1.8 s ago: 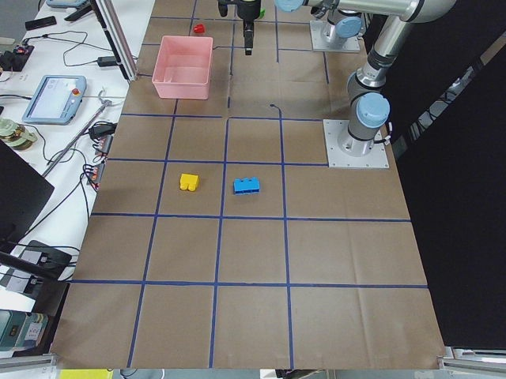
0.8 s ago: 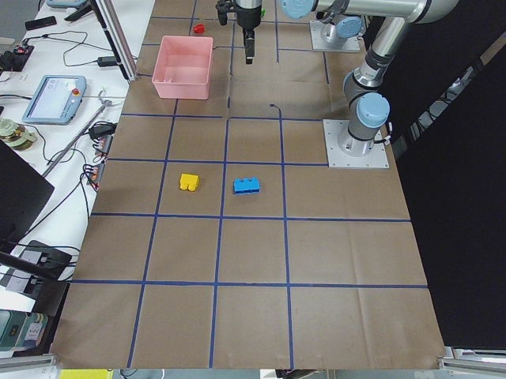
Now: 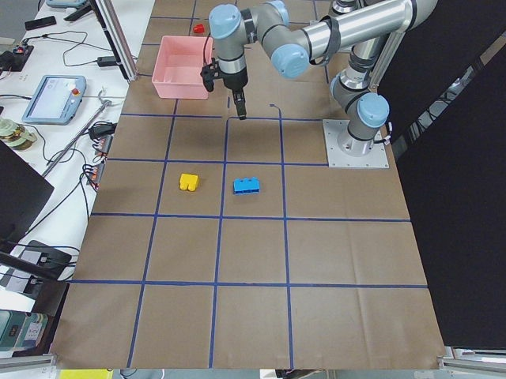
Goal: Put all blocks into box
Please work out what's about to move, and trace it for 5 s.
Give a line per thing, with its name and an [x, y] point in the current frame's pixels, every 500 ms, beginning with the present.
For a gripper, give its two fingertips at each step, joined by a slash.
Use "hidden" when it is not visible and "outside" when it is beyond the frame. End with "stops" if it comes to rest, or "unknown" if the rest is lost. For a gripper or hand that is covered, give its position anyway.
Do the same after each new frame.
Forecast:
blue block: [247, 186] [247, 186] [247, 186] [247, 186] [247, 186] [242, 179] [227, 160] [213, 141] [202, 112] [191, 83] [184, 67]
right gripper: [242, 119]/[241, 113] [236, 158]/[235, 150] [233, 184]/[231, 176] [237, 188]/[236, 179] [241, 192]/[240, 182] [238, 187]/[238, 178] [221, 167]/[224, 159] [203, 147]/[210, 140] [193, 116]/[200, 110] [182, 85]/[189, 79] [175, 65]/[182, 59]

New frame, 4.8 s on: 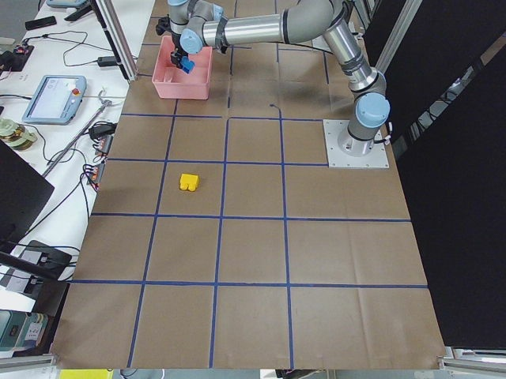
blue block: [184, 63] [184, 74] [183, 78] [183, 78] [183, 78] [183, 78] [183, 78] [183, 78] [183, 78] [183, 78] hidden
yellow block: [189, 182] [189, 182] [189, 182] [189, 182] [189, 182] [189, 182] [189, 182] [193, 183] [196, 176] [194, 157] [182, 125]
green block: hidden hidden hidden hidden [191, 34] [189, 47] [191, 56] [191, 58] [191, 58] [191, 58] hidden
right gripper: [176, 65]/[182, 59] [174, 67]/[182, 59] [171, 91]/[179, 83] [167, 126]/[175, 119] [162, 162]/[172, 155] [167, 182]/[176, 173] [171, 189]/[182, 179] [176, 187]/[185, 180] [179, 179]/[188, 174] [178, 163]/[186, 158] [169, 130]/[176, 126]
left gripper: outside outside outside outside [187, 37]/[190, 32] [186, 45]/[188, 39] [188, 37]/[190, 31] [191, 23]/[192, 17] [191, 15]/[192, 9] [191, 16]/[191, 11] [192, 24]/[191, 19]

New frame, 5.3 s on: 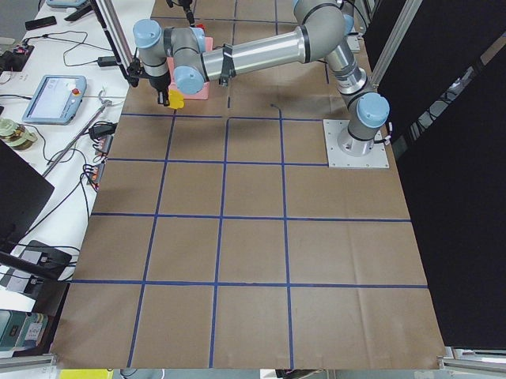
yellow block: [176, 99] [173, 73] [173, 69] [174, 76] [176, 83] stops
red block: [199, 28] hidden hidden hidden hidden hidden [188, 15] [192, 40] [196, 65] [198, 73] [198, 73]
right gripper: [164, 105]/[169, 101] [164, 77]/[168, 73] [172, 67]/[175, 62] [183, 65]/[186, 60] [195, 64]/[197, 58] [211, 55]/[212, 49] [224, 50]/[224, 44] [230, 51]/[230, 46] [237, 53]/[237, 48] stops
left gripper: [193, 27]/[191, 21] [195, 30]/[193, 24] [195, 29]/[193, 23] [194, 26]/[193, 21] [193, 23]/[192, 18] [185, 15]/[186, 10] [181, 14]/[183, 9] [181, 27]/[183, 22] [182, 41]/[184, 34] outside outside

